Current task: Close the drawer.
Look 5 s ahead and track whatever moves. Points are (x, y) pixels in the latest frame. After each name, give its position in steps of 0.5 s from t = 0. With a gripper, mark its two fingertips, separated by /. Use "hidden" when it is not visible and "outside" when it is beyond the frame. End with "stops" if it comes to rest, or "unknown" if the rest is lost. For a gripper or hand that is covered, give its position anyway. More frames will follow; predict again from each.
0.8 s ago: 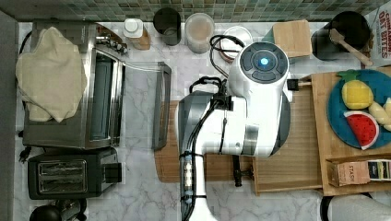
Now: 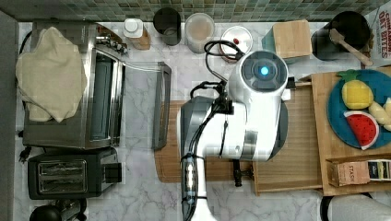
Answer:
wooden drawer with black handle: (283, 139) (283, 139) (283, 139) (283, 139) (283, 139) (283, 139) (289, 138) (305, 137) (327, 135) (344, 133) (344, 133)
gripper: (238, 106)/(233, 102) (227, 121)/(222, 119) (222, 128)/(217, 127) (223, 127)/(218, 126) (221, 141)/(217, 140) (226, 140)/(222, 141) (234, 142)/(230, 143) (255, 142)/(251, 142) (290, 139)/(286, 139) (295, 138)/(291, 138) (298, 140)/(293, 140)

